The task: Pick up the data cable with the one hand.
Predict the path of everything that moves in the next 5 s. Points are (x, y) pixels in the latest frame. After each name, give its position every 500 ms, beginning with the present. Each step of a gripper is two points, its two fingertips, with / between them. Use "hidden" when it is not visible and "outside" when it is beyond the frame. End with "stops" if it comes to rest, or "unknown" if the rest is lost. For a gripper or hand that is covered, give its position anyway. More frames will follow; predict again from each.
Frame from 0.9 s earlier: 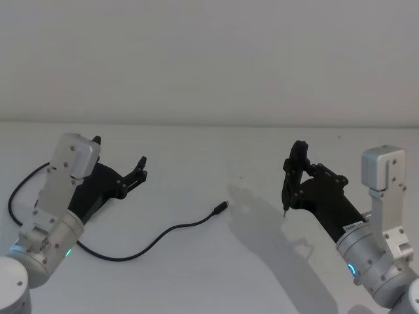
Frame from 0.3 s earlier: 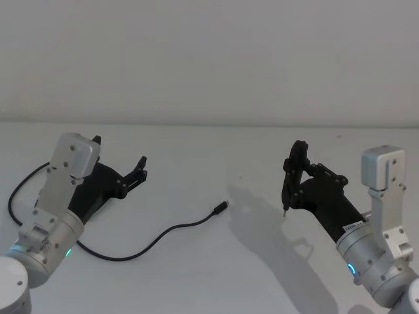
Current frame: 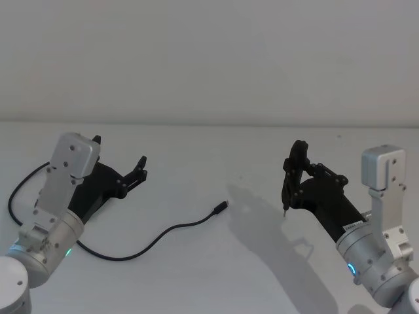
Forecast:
black test pen screwdriver: (293, 175) (293, 174) (293, 172) (282, 160) (267, 152) (257, 151) (250, 152) (242, 154) (236, 158) (235, 160) (237, 162)
robot's left gripper: (99, 135)/(142, 156) (99, 135)/(142, 156) (117, 131)/(158, 155) (140, 143)/(177, 169) (157, 175)/(188, 202) (161, 193)/(190, 223) (163, 190)/(191, 221) (166, 198)/(193, 230) (162, 206)/(189, 237) (162, 209)/(186, 238) (167, 216)/(180, 231)
robot's right gripper: (287, 159)/(299, 155) (287, 159)/(299, 155) (287, 159)/(299, 155) (281, 151)/(293, 147) (260, 135)/(272, 131) (252, 139)/(263, 134) (244, 136)/(255, 132) (236, 138)/(246, 133) (230, 144)/(240, 138) (229, 143)/(238, 138) (230, 150)/(239, 145)

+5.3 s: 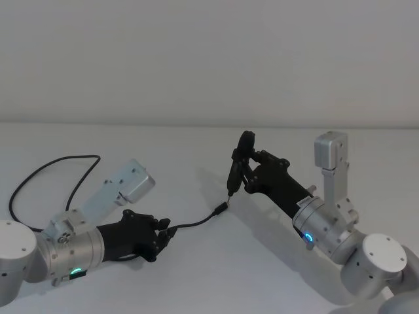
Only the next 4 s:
black test pen screwdriver: (240, 164) (242, 157) (243, 150) (243, 147) (239, 149) (236, 155) (236, 158) (235, 160) (235, 162)
robot's right gripper: (234, 151)/(243, 146) (242, 136)/(251, 131) (242, 130)/(252, 125) (238, 133)/(248, 128) (234, 137)/(243, 132) (230, 144)/(239, 139) (230, 147)/(239, 141) stops

